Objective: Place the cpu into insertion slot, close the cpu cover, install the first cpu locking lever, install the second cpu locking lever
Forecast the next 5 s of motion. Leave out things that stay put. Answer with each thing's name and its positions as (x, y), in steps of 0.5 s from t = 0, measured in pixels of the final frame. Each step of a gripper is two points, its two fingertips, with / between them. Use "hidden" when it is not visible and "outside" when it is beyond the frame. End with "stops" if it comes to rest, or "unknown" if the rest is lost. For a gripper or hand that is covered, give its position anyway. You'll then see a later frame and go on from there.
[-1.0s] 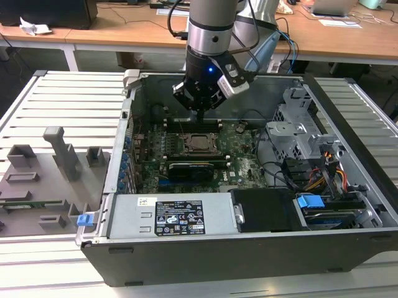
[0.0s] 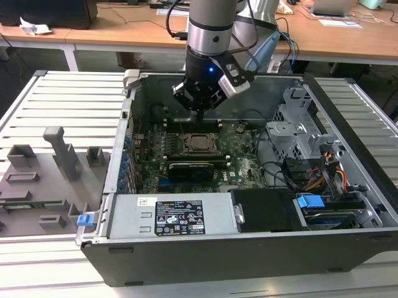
gripper: (199, 122)/(199, 122) (198, 122)/(197, 122) (196, 122)/(196, 122) (195, 122)/(194, 122) (194, 122)/(193, 122) (192, 122)/(192, 122) (190, 122)/(190, 122) (188, 122)/(188, 122) (186, 122)/(185, 122) (185, 123)/(185, 123) (182, 123)/(181, 123)

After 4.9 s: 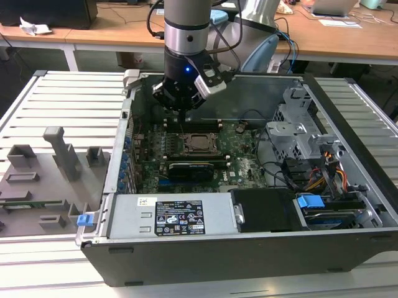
gripper: (182, 123)/(182, 123) (179, 123)/(179, 123) (176, 122)/(176, 122) (175, 121)/(175, 121) (174, 119)/(173, 119) (175, 117)/(175, 117) (175, 117)/(175, 117) (176, 117)/(176, 117) (177, 117)/(177, 117) stops

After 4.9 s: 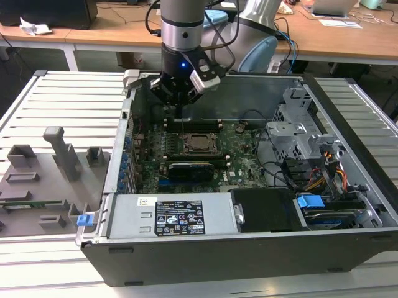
metal CPU locking lever: (183, 125) (186, 126) (189, 127) (193, 127) (196, 128) stops
gripper: (179, 117)/(179, 117) (180, 117)/(180, 117) (180, 117)/(180, 117) (183, 118)/(183, 118) (188, 118)/(187, 118) (192, 119)/(192, 119) (193, 117)/(192, 117) (193, 119)/(193, 119) (193, 121)/(193, 121) (194, 123)/(193, 123) (195, 124)/(195, 124)

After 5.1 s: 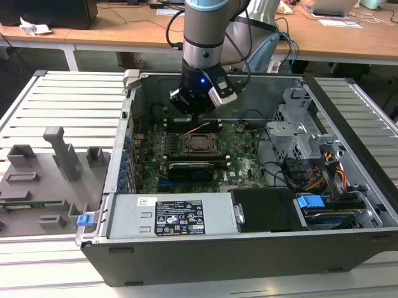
gripper: (195, 124)/(195, 124) (198, 125)/(198, 125) (199, 126)/(199, 126) (200, 126)/(200, 126) (201, 126)/(201, 126) (202, 127)/(202, 127) (203, 127)/(203, 127) stops

